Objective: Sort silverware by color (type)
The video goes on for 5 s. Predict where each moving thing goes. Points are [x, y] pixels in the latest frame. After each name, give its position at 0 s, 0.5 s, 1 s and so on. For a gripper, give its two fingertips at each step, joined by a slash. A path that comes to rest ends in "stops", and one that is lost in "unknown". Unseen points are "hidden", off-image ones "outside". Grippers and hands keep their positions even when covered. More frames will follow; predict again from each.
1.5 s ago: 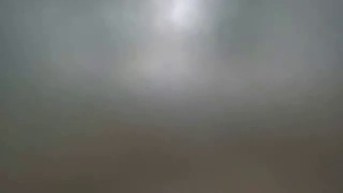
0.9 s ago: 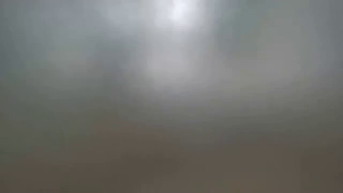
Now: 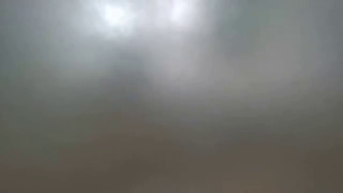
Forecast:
robot's left gripper: [113, 115]/[111, 115] [118, 115]/[116, 115] [123, 116]/[120, 116] [120, 115]/[118, 114] [122, 115]/[119, 115] [127, 116]/[125, 116] [124, 114]/[122, 114] [115, 113]/[113, 112] [114, 122]/[112, 121] [125, 121]/[123, 121] [127, 121]/[126, 121]

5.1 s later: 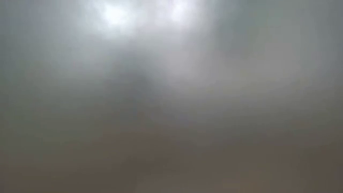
robot's left gripper: [127, 120]/[125, 120] [132, 117]/[130, 117] [130, 117]/[128, 118] [130, 119]/[129, 119] [131, 119]/[131, 119] [127, 114]/[127, 114] [134, 101]/[134, 101] [160, 57]/[160, 57] [157, 53]/[157, 53] [158, 47]/[158, 47] [161, 42]/[161, 42]
robot's right gripper: [208, 68]/[207, 66] [208, 68]/[207, 66] [208, 68]/[207, 66] [208, 68]/[207, 66] [208, 68]/[207, 66] [208, 68]/[207, 66] [208, 68]/[207, 66] [208, 68]/[205, 65] [195, 67]/[194, 65] [173, 45]/[174, 47] [173, 52]/[175, 54]

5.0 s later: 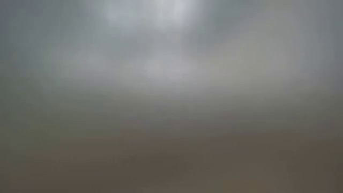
robot's left gripper: [161, 42]/[161, 42] [158, 49]/[158, 49] [157, 45]/[157, 45] [156, 45]/[156, 45] [155, 46]/[155, 46] [159, 42]/[159, 42] [161, 40]/[161, 40] [164, 43]/[166, 39] [170, 38]/[172, 31] [170, 38]/[172, 31] [171, 34]/[172, 25]
robot's right gripper: [173, 52]/[175, 54] [170, 73]/[175, 74] [159, 67]/[165, 69] [159, 67]/[164, 69] [158, 63]/[164, 65] [157, 62]/[163, 64] [160, 63]/[160, 63] [179, 55]/[179, 55] [226, 49]/[226, 49] outside outside

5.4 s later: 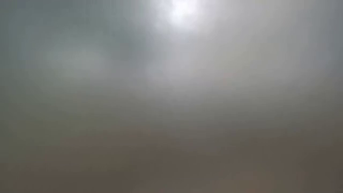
robot's left gripper: [163, 54]/[165, 46] [74, 84]/[76, 80] [23, 88]/[23, 83] outside [32, 87]/[27, 89] [51, 107]/[47, 108] [47, 117]/[43, 119] [49, 125]/[46, 127] [59, 115]/[59, 115] [71, 30]/[71, 30] outside
robot's right gripper: outside outside [274, 38]/[269, 42] [269, 37]/[265, 41] [264, 38]/[260, 41] [263, 38]/[259, 40] stops

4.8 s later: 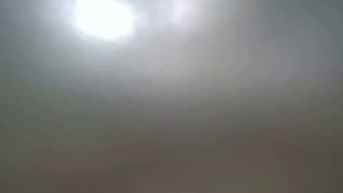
robot's left gripper: outside outside [27, 56]/[22, 52] [46, 99]/[45, 99] [39, 118]/[39, 118] [42, 124]/[42, 124] [59, 103]/[59, 103] [136, 33]/[136, 31] [145, 41]/[143, 37] [153, 13]/[147, 2] [97, 65]/[86, 60]
robot's right gripper: [261, 39]/[257, 41] [259, 37]/[255, 40] [244, 42]/[244, 44] [244, 45]/[243, 46] [244, 45]/[242, 46] [244, 45]/[242, 46] [244, 45]/[242, 46] [240, 44]/[238, 45] stops

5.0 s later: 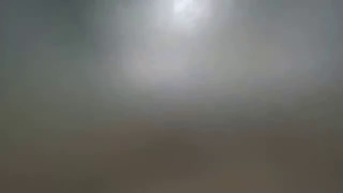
robot's left gripper: [97, 65]/[86, 60] [68, 107]/[58, 107] [53, 123]/[43, 123] [54, 129]/[49, 129] [66, 115]/[65, 115] [118, 69]/[118, 69] [138, 31]/[138, 31] [142, 26]/[142, 26] [144, 24]/[144, 24] [148, 22]/[148, 22] [151, 20]/[151, 20]
robot's right gripper: [239, 42]/[237, 43] [232, 45]/[232, 46] [225, 53]/[226, 53] [223, 54]/[224, 54] [223, 55]/[225, 55] [203, 48]/[205, 49] [159, 15]/[162, 17] [153, 17]/[158, 21] [150, 6]/[156, 13] [150, 4]/[155, 9] [153, 8]/[154, 9]

